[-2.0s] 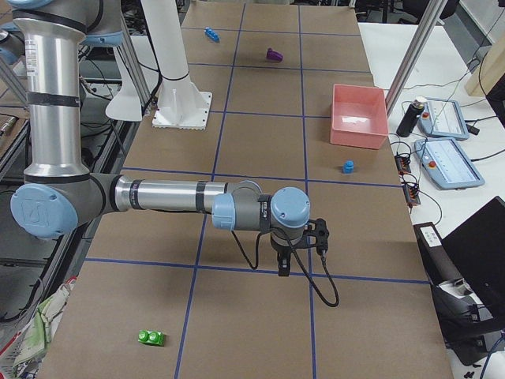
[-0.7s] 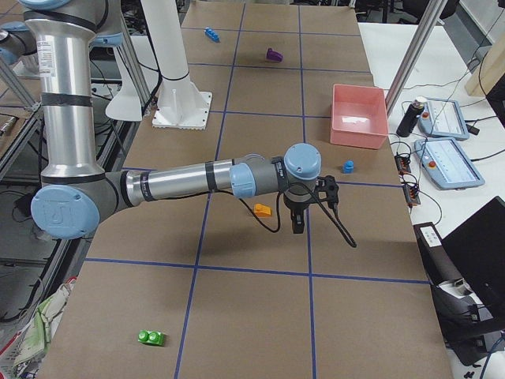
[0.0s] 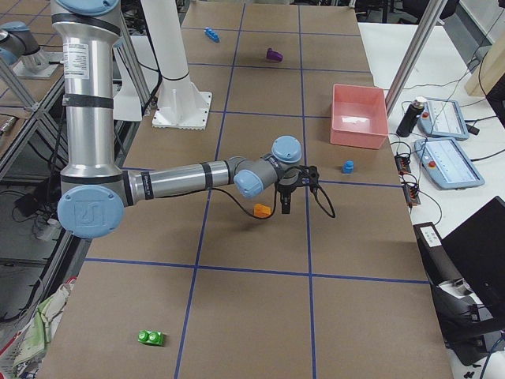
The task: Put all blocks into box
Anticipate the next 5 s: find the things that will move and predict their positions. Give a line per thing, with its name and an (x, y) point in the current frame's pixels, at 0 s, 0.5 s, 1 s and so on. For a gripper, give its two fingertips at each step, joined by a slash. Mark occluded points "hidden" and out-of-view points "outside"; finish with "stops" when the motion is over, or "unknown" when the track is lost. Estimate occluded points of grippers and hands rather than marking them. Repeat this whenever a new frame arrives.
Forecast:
orange block: (262, 210) (262, 210) (262, 210) (262, 210) (279, 187) (302, 155) (326, 122) (343, 103) (350, 96) (354, 94) (354, 101)
robot's left gripper: (298, 0)/(296, 7) (300, 0)/(297, 7) (300, 1)/(297, 7) (300, 2)/(298, 8) (299, 10)/(297, 16) (291, 29)/(289, 35) (283, 44)/(281, 51) (280, 50)/(277, 58) (278, 54)/(274, 61) (275, 58)/(273, 62) (270, 56)/(269, 58)
robot's right gripper: (286, 190)/(286, 211) (270, 196)/(270, 216) (262, 202)/(263, 220) (262, 207)/(262, 215) (278, 187)/(277, 195) (299, 148)/(299, 156) (323, 118)/(323, 125) (343, 98)/(343, 104) (349, 96)/(351, 102) (353, 93)/(355, 99) (353, 99)/(355, 104)

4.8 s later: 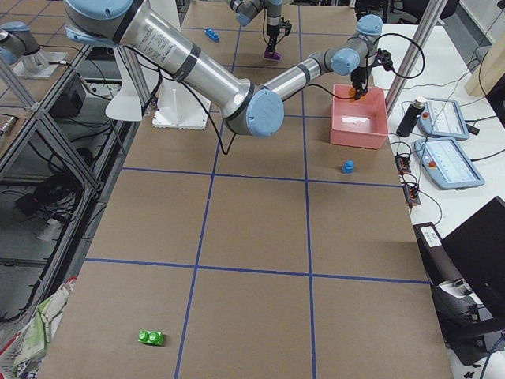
orange block: (356, 93) (352, 111) (348, 127) hidden hidden hidden hidden hidden hidden hidden hidden
purple block: (272, 54) (271, 50) (271, 46) (298, 55) (324, 64) (348, 73) (351, 81) (347, 96) (342, 107) stops
small blue block: (348, 167) (348, 167) (348, 167) (348, 167) (348, 167) (348, 167) (348, 167) (348, 167) (348, 166) (349, 165) (355, 143)
robot's left gripper: (272, 58)/(271, 61) (268, 53)/(267, 55) (271, 49)/(269, 51) (290, 51)/(290, 53) (320, 66)/(322, 68) (347, 76)/(349, 78) (351, 85)/(353, 87) (350, 87)/(352, 90) (349, 84)/(353, 90) (348, 80)/(354, 87) (334, 65)/(340, 72)
robot's right gripper: (354, 94)/(357, 100) (350, 109)/(353, 114) (355, 106)/(359, 118) (360, 88)/(364, 103) (353, 133)/(362, 148) (354, 157)/(364, 172) (357, 153)/(365, 168) (353, 155)/(360, 169) (349, 158)/(354, 171) (352, 163)/(353, 168) (360, 143)/(362, 149)

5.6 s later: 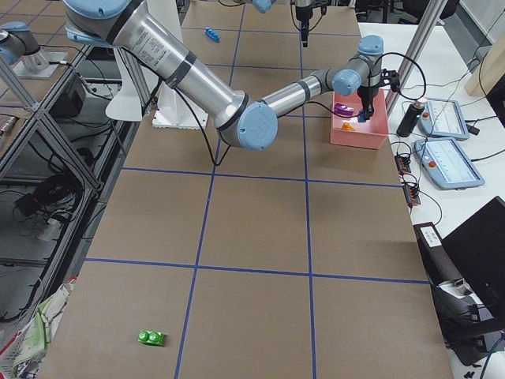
small blue block: (362, 116) (356, 114) (352, 114) (350, 119) stops
robot's left gripper: (306, 40)/(305, 50) (286, 28)/(282, 38) (271, 22)/(266, 32) (261, 23)/(255, 32) (250, 24)/(243, 32) (238, 27)/(229, 34) (227, 28)/(218, 33) (222, 29)/(212, 34) (220, 34)/(210, 38) (220, 37)/(210, 42) (218, 39)/(211, 43)
robot's right gripper: (365, 114)/(366, 120) (359, 110)/(360, 115) (357, 107)/(358, 112) (357, 88)/(357, 103) (346, 96)/(342, 111) (326, 135)/(324, 152) (300, 161)/(298, 178) (277, 184)/(276, 203) (248, 206)/(247, 226) (234, 217)/(234, 238) (233, 218)/(234, 240)

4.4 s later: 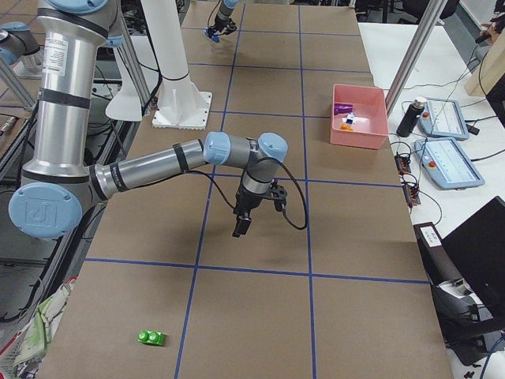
long blue block: (211, 35) (211, 35) (211, 35) (208, 36) (202, 38) (198, 42) (220, 49) (246, 55) (284, 60) (323, 65) (352, 69)
robot's left gripper: (220, 37)/(210, 42) (218, 39)/(211, 43) (216, 40)/(212, 42) (216, 39)/(212, 41) (210, 34)/(207, 36) (203, 46)/(200, 47) (218, 52)/(216, 52) (253, 56)/(252, 56) (283, 57)/(283, 57) (325, 61)/(327, 61) (362, 64)/(366, 65)
robot's right gripper: (236, 215)/(236, 236) (233, 218)/(234, 240) (234, 217)/(236, 239) (235, 216)/(236, 238) (235, 216)/(237, 238) (235, 218)/(237, 240) (236, 218)/(238, 240) (231, 221)/(234, 243) (206, 239)/(209, 265) (189, 267)/(191, 296) (186, 296)/(188, 328)

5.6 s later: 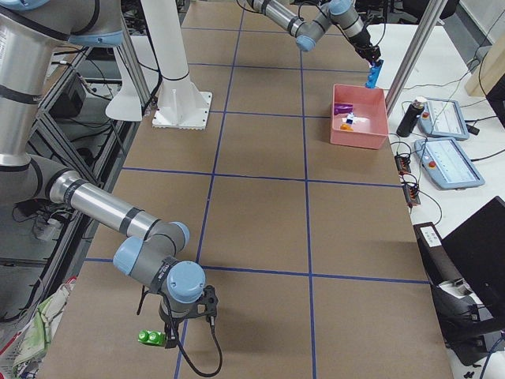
long blue block: (374, 73) (371, 93) (368, 112) stops
green block: (151, 338) (151, 338) (151, 338) (151, 338) hidden hidden hidden (207, 317) (269, 279) (300, 209) (331, 139)
robot's left gripper: (373, 68)/(379, 69) (371, 63)/(383, 65) (370, 64)/(382, 65) (368, 65)/(380, 66) (366, 67)/(377, 68) (364, 68)/(375, 70) (363, 68)/(373, 69) (353, 65)/(363, 65) (345, 45)/(352, 51) (329, 19)/(330, 30) (318, 9)/(317, 23)
robot's right gripper: (170, 306)/(169, 338) (157, 314)/(155, 347) (153, 325)/(150, 358) (157, 321)/(155, 353) (159, 318)/(155, 348) (156, 327)/(154, 340) (168, 325)/(168, 337) (203, 318)/(203, 331) (273, 274)/(274, 286) (335, 188)/(338, 198) (352, 105)/(355, 112)

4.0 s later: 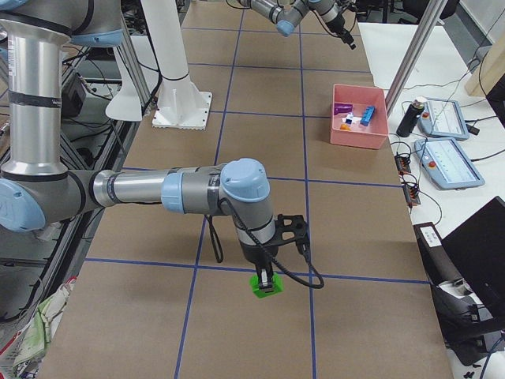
green block: (266, 285) (297, 215) (329, 145) (352, 96) (354, 101) (356, 107) (356, 113) (354, 118) (352, 124) stops
robot's left gripper: (346, 47)/(353, 52) (330, 21)/(332, 32) (319, 9)/(318, 23) (315, 10)/(314, 24) (313, 12)/(312, 25) (308, 11)/(307, 24) (301, 10)/(299, 21) (293, 9)/(291, 18) (287, 7)/(284, 16) (283, 2)/(280, 9) outside/(280, 4)
robot's right gripper: (268, 279)/(269, 291) (332, 196)/(335, 206) (352, 110)/(355, 117) (353, 87)/(356, 93) (360, 90)/(362, 95) (362, 96)/(364, 101) (360, 89)/(365, 102) (351, 97)/(355, 114) (336, 145)/(338, 165) (311, 207)/(315, 231) (286, 239)/(285, 267)

